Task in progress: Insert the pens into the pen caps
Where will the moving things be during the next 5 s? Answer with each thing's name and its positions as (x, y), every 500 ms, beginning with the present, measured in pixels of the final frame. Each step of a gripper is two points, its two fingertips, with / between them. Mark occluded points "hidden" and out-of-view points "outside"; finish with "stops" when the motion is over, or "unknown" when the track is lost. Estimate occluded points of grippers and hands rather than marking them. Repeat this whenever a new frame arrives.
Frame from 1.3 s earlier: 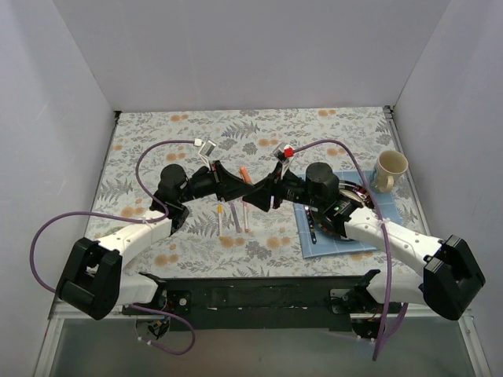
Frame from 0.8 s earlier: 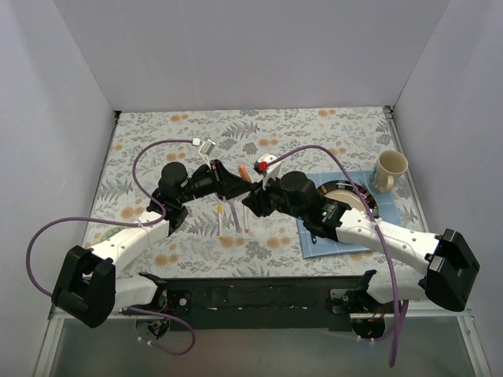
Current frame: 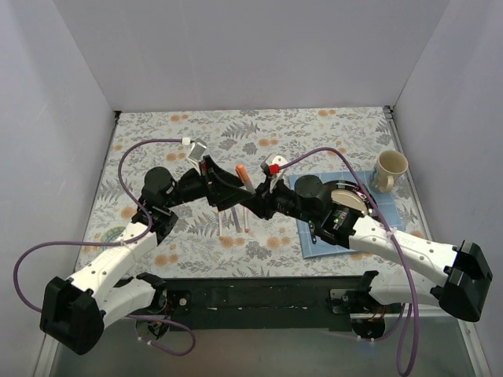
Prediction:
orange highlighter with translucent cap: (246, 179) (243, 190) (241, 198) (240, 203) (240, 197) (240, 186) (237, 177) (213, 196) (208, 215) (212, 223) (215, 222)
robot's left gripper: (246, 181)/(252, 193) (239, 180)/(244, 196) (238, 177)/(242, 192) (239, 181)/(240, 185) (237, 184)/(237, 189) (234, 182)/(234, 185) (227, 157)/(230, 158) (214, 181)/(218, 182) (207, 207)/(212, 206) (201, 199)/(212, 198) (204, 160)/(220, 175)
robot's right gripper: (239, 200)/(242, 197) (233, 214)/(235, 210) (232, 223)/(233, 218) (231, 226)/(232, 222) (226, 225)/(226, 222) (234, 202)/(234, 199) (263, 231)/(264, 214) (272, 239)/(276, 218) (272, 241)/(276, 219) (273, 236)/(279, 215) (286, 201)/(305, 192)

